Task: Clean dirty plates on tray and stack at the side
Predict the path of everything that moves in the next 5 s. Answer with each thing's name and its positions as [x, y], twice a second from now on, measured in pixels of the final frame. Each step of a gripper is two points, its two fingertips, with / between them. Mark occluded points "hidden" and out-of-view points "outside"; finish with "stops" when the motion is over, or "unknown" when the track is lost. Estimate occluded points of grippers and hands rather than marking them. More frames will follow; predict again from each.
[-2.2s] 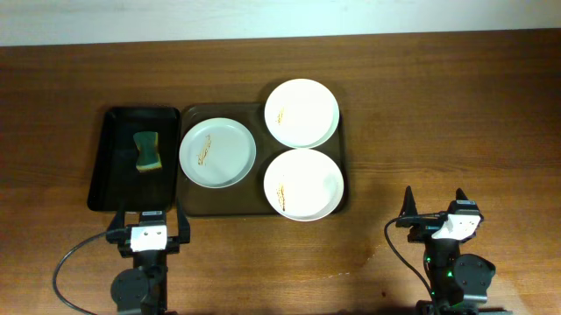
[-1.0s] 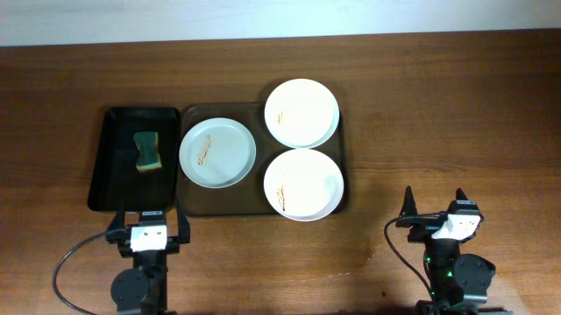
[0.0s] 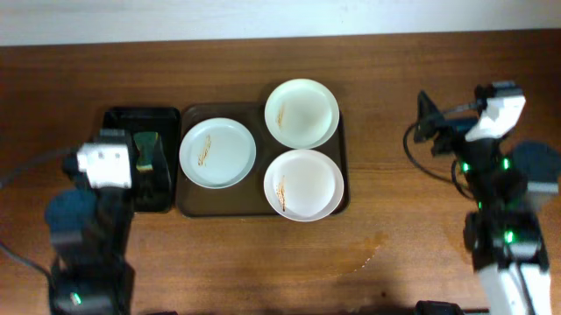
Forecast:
green and yellow sponge: [147, 151] [147, 151] [148, 152] [148, 153] [153, 148] [181, 131] [219, 162] [228, 155] [230, 150] [214, 152] [186, 158]
pale blue plate: [217, 152] [217, 152] [217, 154] [217, 155] [218, 156] [223, 157] [226, 158] [225, 152] [226, 151] [230, 147] [235, 140]
robot's left gripper: [95, 144]/[155, 144] [157, 92]/[197, 94] [110, 107]/[154, 97] [121, 119]/[162, 109] [149, 152]/[153, 151] [195, 116]/[195, 116] [227, 172]/[227, 172] [227, 167]/[227, 167] [222, 166]/[222, 166] [159, 125]/[159, 125] [150, 125]/[150, 125]
robot's right gripper: [419, 97]/[472, 90] [379, 74]/[416, 78] [250, 142]/[271, 139] [252, 151]/[252, 151] [252, 152]/[253, 152] [262, 152]/[262, 152] [260, 154]/[260, 154] [259, 154]/[259, 154] [259, 154]/[259, 154] [257, 150]/[262, 150] [278, 126]/[278, 126]

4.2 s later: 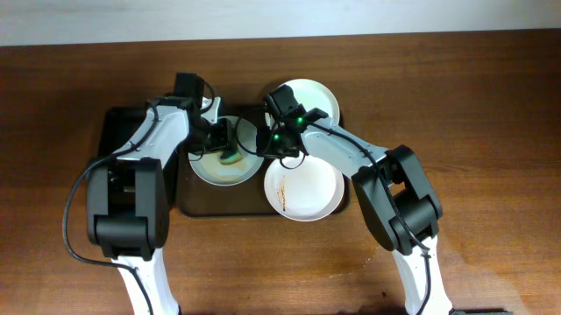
green and yellow sponge: [231, 149] [203, 154] [175, 160] [153, 165] [154, 167] [154, 167] [156, 164] [162, 146] [192, 131] [220, 161] [223, 158]
pale blue plate: [226, 151] [232, 144] [237, 138] [264, 117] [364, 72] [411, 145] stops
pinkish white plate: [303, 185] [303, 185] [303, 185] [303, 185] [303, 185] [303, 185] [296, 182] [257, 168] [234, 160] [239, 157] [239, 157]
robot's left gripper: [230, 145]/[230, 145] [151, 132]/[151, 132] [149, 123]/[149, 123] [154, 164]/[154, 164] [155, 165]/[155, 165] [155, 164]/[155, 164] [155, 163]/[155, 163] [150, 156]/[150, 156] [192, 129]/[192, 129] [223, 161]/[223, 161] [222, 157]/[222, 157]
robot's right gripper: [261, 151]/[262, 151] [253, 155]/[253, 155] [272, 115]/[272, 115] [270, 121]/[270, 121] [457, 82]/[457, 82] [434, 165]/[451, 175] [326, 187]/[343, 191] [285, 163]/[285, 163] [270, 162]/[272, 162] [275, 161]/[276, 161] [275, 160]/[276, 160]

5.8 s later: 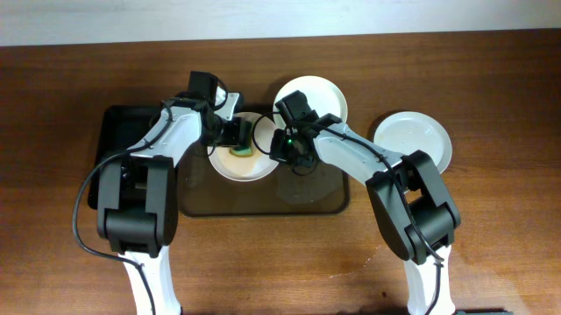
green and yellow sponge: [242, 140] [186, 124] [147, 162] [142, 173] [142, 174] [143, 174] [143, 174] [143, 174] [157, 167] [229, 131] [243, 131]
pinkish white plate: [245, 147] [246, 160] [268, 136] [320, 133] [377, 138] [412, 141] stops
greenish white plate: [310, 109] [308, 114] [307, 116] [307, 116] [307, 116] [307, 116] [292, 131] [269, 154] [265, 152] [261, 143] [259, 140]
robot's left gripper: [242, 140]/[242, 140] [184, 119]/[184, 119] [148, 163]/[148, 163] [144, 172]/[144, 172] [144, 172]/[144, 172] [144, 172]/[144, 172] [144, 172]/[144, 172] [144, 172]/[144, 172] [144, 172]/[144, 172] [225, 116]/[225, 116] [244, 146]/[244, 146]
robot's right gripper: [279, 157]/[279, 157] [276, 164]/[276, 164] [307, 126]/[307, 126] [304, 101]/[305, 101] [471, 116]/[472, 116] [399, 109]/[419, 117] [332, 142]/[338, 144] [292, 141]/[310, 141] [300, 152]/[300, 152] [297, 144]/[298, 144] [296, 143]/[297, 143]

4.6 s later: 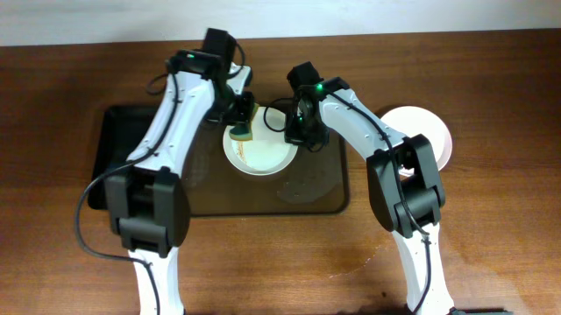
green and yellow sponge: [244, 123] [243, 133] [239, 138] [243, 140] [242, 143] [251, 140] [245, 148] [259, 158] [224, 140] [174, 100] [173, 114]
greenish white plate: [260, 141] [259, 140] [256, 140] [254, 141] [253, 141] [252, 143] [248, 151] [248, 155] [248, 147] [271, 150] [277, 125]
robot's left gripper: [242, 119]/[242, 119] [245, 145]/[245, 145] [260, 147]/[260, 147] [230, 155]/[230, 155] [252, 133]/[252, 133] [241, 150]/[241, 150] [258, 132]/[258, 132] [261, 157]/[261, 157] [222, 140]/[222, 140] [172, 98]/[172, 98] [173, 123]/[173, 123]
robot's right gripper: [297, 143]/[297, 144] [296, 144]/[296, 144] [293, 149]/[293, 149] [286, 153]/[286, 153] [289, 150]/[289, 150] [287, 152]/[287, 152] [287, 150]/[287, 150] [284, 154]/[284, 154] [285, 153]/[285, 153] [308, 143]/[308, 143] [309, 109]/[309, 109]

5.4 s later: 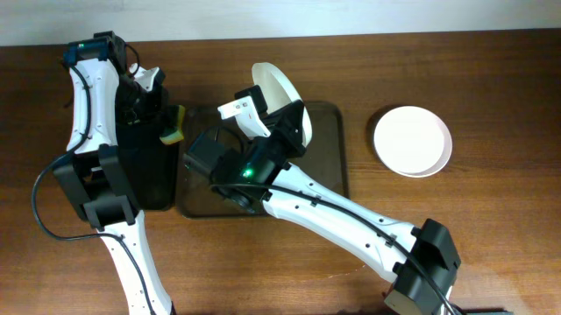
green and yellow sponge: [173, 125] [158, 143] [143, 160] stops
pale blue plate: [413, 144] [413, 144] [407, 142] [401, 140] stops
pinkish white plate: [412, 140] [412, 140] [406, 139] [401, 138] stops
greenish white plate: [281, 105] [350, 110] [405, 124] [400, 137] stops
robot's left gripper: [173, 123]/[173, 123] [138, 138]/[138, 138] [139, 162]/[148, 160] [121, 143]/[161, 132] [129, 67]/[176, 55] [130, 67]/[176, 55] [130, 68]/[177, 55] [130, 68]/[177, 55] [124, 68]/[172, 56] [60, 21]/[129, 19] [114, 182]/[164, 175]
robot's right gripper: [300, 104]/[300, 104] [395, 99]/[395, 99] [454, 138]/[454, 138] [421, 134]/[451, 150] [483, 108]/[540, 130] [471, 145]/[536, 155] [415, 177]/[465, 174] [386, 193]/[429, 186] stops

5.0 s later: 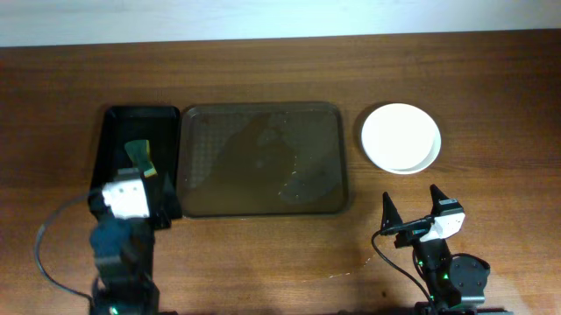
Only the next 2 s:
robot's left gripper: [114, 182]/[164, 175] [120, 204]/[170, 198] stops

